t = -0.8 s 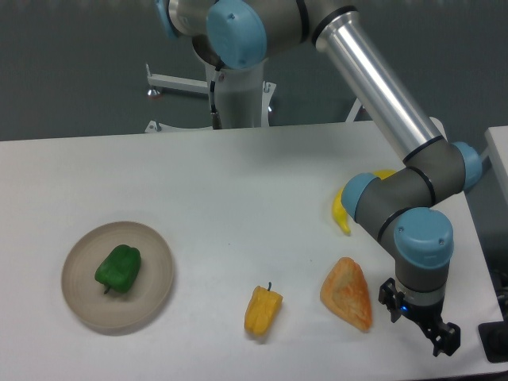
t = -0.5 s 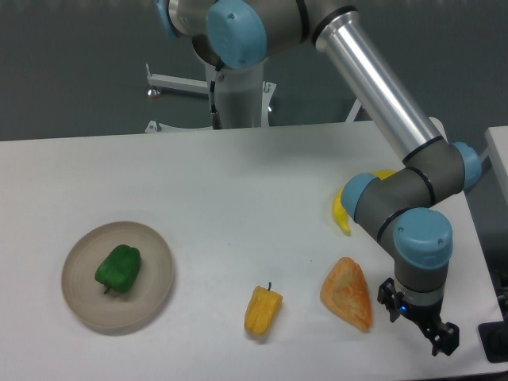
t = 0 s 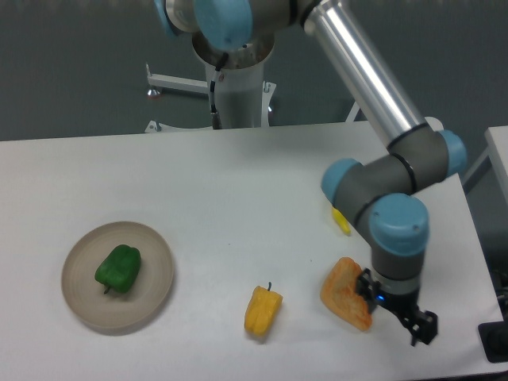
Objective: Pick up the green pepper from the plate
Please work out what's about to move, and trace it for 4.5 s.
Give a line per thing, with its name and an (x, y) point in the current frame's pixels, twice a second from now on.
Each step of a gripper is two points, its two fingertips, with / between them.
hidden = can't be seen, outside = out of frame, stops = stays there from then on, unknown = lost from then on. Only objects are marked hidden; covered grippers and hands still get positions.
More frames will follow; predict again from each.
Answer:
green pepper: (118, 268) (118, 268) (118, 268) (118, 268) (118, 268) (118, 268) (137, 269) (179, 270) (222, 271) (275, 270)
gripper: (422, 344)/(380, 313) (333, 302)/(291, 279) (249, 283)/(205, 269) (186, 271)/(140, 261) (153, 264)/(111, 252) (143, 266)/(102, 252) (137, 268)/(107, 258) (126, 267)/(115, 263) (204, 267)/(193, 263) (285, 268)/(273, 262)

